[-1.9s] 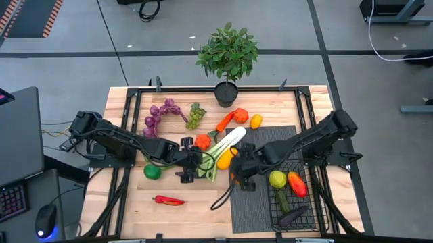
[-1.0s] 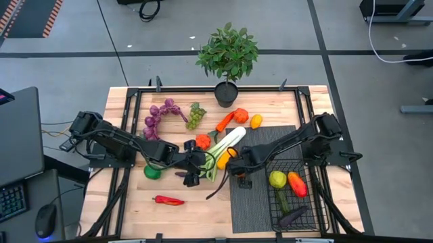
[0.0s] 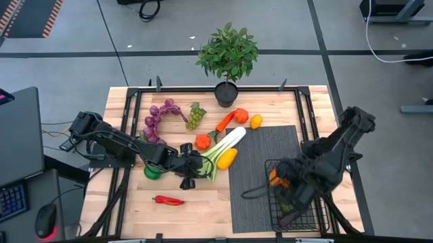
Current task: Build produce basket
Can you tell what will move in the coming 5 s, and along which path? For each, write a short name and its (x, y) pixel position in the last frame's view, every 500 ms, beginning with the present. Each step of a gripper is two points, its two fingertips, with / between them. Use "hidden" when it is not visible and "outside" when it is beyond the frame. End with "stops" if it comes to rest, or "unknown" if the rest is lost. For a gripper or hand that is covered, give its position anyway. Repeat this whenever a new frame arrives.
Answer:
orange: (278, 178) (292, 188) (293, 200) (293, 200) (293, 200) (293, 200) (292, 200) (292, 199) (292, 199) hidden (292, 200)
yellow mango: (227, 159) (227, 159) (227, 159) (227, 159) (227, 159) (227, 159) (227, 159) (227, 159) (229, 160) (239, 161) (248, 156)
robot's left gripper: (200, 164)/(201, 171) (194, 162)/(195, 169) (191, 166)/(192, 179) (190, 169)/(192, 181) (200, 172)/(200, 173) (198, 176)/(198, 179) (195, 169)/(201, 180) (197, 166)/(204, 175) (201, 171)/(203, 175) (213, 176)/(214, 182) (232, 168)/(234, 174)
robot's right gripper: (277, 187)/(287, 172) (282, 185)/(293, 169) (273, 178)/(281, 161) (267, 194)/(272, 174) (263, 192)/(268, 173) (262, 191)/(267, 173) (259, 185)/(265, 168) (257, 181)/(263, 165) (251, 180)/(258, 165) (241, 190)/(245, 172) (239, 192)/(242, 172)

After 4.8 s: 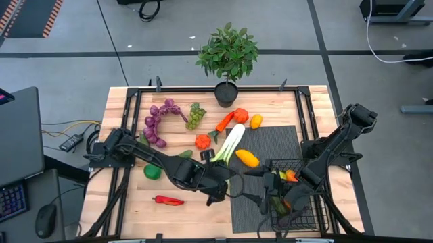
purple eggplant: hidden hidden (233, 181) (236, 181) (239, 181) (247, 175) (265, 178) (290, 179) (292, 182) stops
robot's left gripper: (224, 168)/(225, 175) (234, 172)/(235, 179) (233, 176)/(234, 183) (240, 178)/(242, 185) (239, 179)/(241, 186) (235, 176)/(236, 187) (228, 171)/(229, 182) (228, 169)/(230, 179) (241, 166)/(241, 176) (253, 160)/(251, 170) (239, 161)/(239, 172)
robot's right gripper: (240, 192)/(243, 173) (241, 192)/(244, 171) (243, 184)/(248, 164) (241, 187)/(245, 167) (243, 183)/(245, 172) (248, 178)/(249, 171) (270, 174)/(270, 167) (295, 174)/(296, 169) (295, 178)/(297, 170) (282, 179)/(284, 167) (259, 172)/(260, 163)

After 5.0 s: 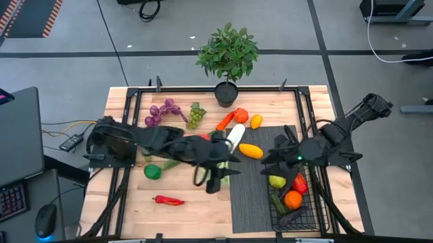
yellow mango: (251, 151) (251, 151) (251, 151) (251, 151) (250, 151) (252, 150) (262, 142) (281, 161) (300, 179) (291, 186) (282, 193)
robot's left gripper: (239, 161)/(239, 172) (213, 187)/(211, 199) (211, 159)/(214, 168) (190, 152)/(196, 160) (189, 153)/(194, 160) (189, 149)/(195, 157) (181, 145)/(186, 152) (182, 150)/(185, 158) (180, 152)/(182, 160) (183, 160)/(186, 167) (169, 155)/(173, 162)
robot's right gripper: (259, 172)/(260, 163) (232, 155)/(237, 145) (231, 152)/(235, 138) (238, 147)/(239, 133) (252, 156)/(254, 144) (247, 156)/(249, 147) (261, 146)/(262, 139) (278, 157)/(282, 151) (295, 181)/(298, 173) (294, 191)/(298, 180) (290, 182)/(298, 172)

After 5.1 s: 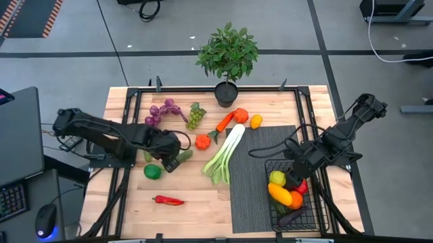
green cucumber: (177, 160) (177, 160) (177, 160) (177, 160) (177, 161) (178, 161) (179, 163) (212, 157) (223, 152) (237, 156) (254, 166)
robot's left gripper: (168, 156)/(172, 161) (171, 159)/(177, 166) (174, 162)/(180, 169) (178, 160)/(182, 166) (173, 153)/(179, 161) (175, 158)/(182, 166) (179, 164)/(183, 168) (215, 157)/(218, 160) (230, 151)/(232, 154) (231, 151)/(233, 154) (224, 138)/(226, 143)
robot's right gripper: (287, 180)/(295, 169) (278, 176)/(286, 165) (267, 167)/(275, 160) (265, 167)/(273, 160) (265, 168)/(273, 160) (260, 166)/(267, 160) (252, 163)/(259, 156) (246, 154)/(252, 149) (235, 142)/(240, 136) (225, 140)/(229, 136) (241, 152)/(243, 149)

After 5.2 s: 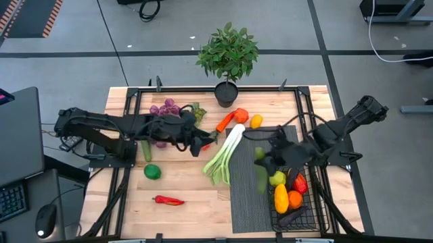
green cucumber: (260, 169) (273, 184) (285, 198) (298, 212) stops
red chili pepper: (168, 200) (168, 200) (168, 200) (168, 200) hidden (177, 200) (205, 185) (235, 172) (248, 179) (261, 187) (275, 188)
robot's left gripper: (210, 135)/(214, 140) (195, 163)/(198, 170) (172, 190)/(172, 199) (161, 203)/(161, 212) (166, 201)/(165, 209) (172, 203)/(172, 206) (206, 186)/(207, 186) (227, 170)/(227, 170) (231, 167)/(232, 168) (222, 163)/(223, 164) (189, 161)/(190, 162)
robot's right gripper: (256, 163)/(259, 160) (285, 187)/(290, 182) (282, 188)/(292, 180) (274, 184)/(285, 176) (273, 185)/(284, 178) (271, 184)/(282, 177) (251, 181)/(258, 173) (236, 165)/(240, 157) (233, 160)/(236, 155) (245, 175)/(246, 173) (278, 200)/(279, 198)

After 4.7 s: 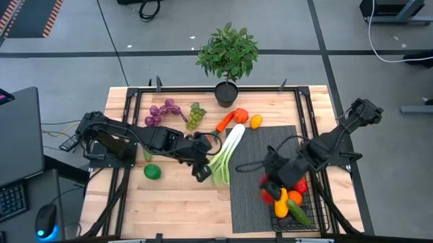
red chili pepper: (267, 190) (280, 188) (294, 186) stops
robot's left gripper: (208, 161)/(209, 162) (182, 167)/(182, 168) (168, 171)/(169, 174) (161, 167)/(164, 171) (154, 172)/(158, 181) (150, 177)/(154, 186) (151, 176)/(156, 184) (144, 173)/(150, 183) (148, 171)/(150, 182) (148, 168)/(149, 181) (149, 166)/(146, 180)
robot's right gripper: (261, 188)/(262, 186) (284, 199)/(285, 197) (289, 191)/(292, 187) (288, 189)/(295, 181) (277, 178)/(283, 169) (263, 179)/(268, 170) (261, 182)/(266, 173) stops

